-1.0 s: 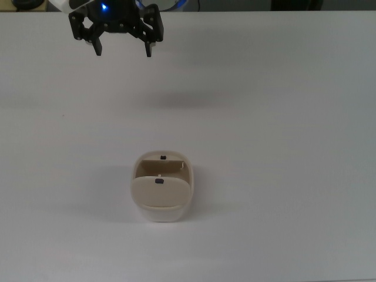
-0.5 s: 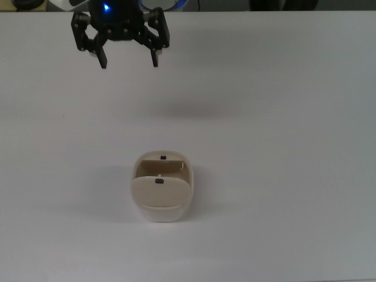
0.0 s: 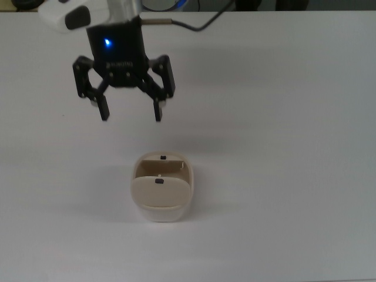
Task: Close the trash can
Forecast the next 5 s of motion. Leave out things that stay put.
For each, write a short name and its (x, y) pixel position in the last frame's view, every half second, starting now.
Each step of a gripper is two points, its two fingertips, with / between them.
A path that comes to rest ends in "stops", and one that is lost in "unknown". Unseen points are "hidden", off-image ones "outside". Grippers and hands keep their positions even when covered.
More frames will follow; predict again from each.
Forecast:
beige trash can lid: (161, 192) (161, 192) (161, 192) (161, 189) (162, 181) (162, 179) stops
gripper: (107, 117)/(156, 118) (123, 162)/(165, 166) (131, 182)/(154, 185) (142, 186)/(143, 187) (153, 181)/(154, 181) (154, 167)/(154, 167) (155, 165)/(155, 165) (155, 165)/(155, 165) (155, 163)/(158, 163) (136, 116)/(163, 115) (102, 30)/(148, 30)

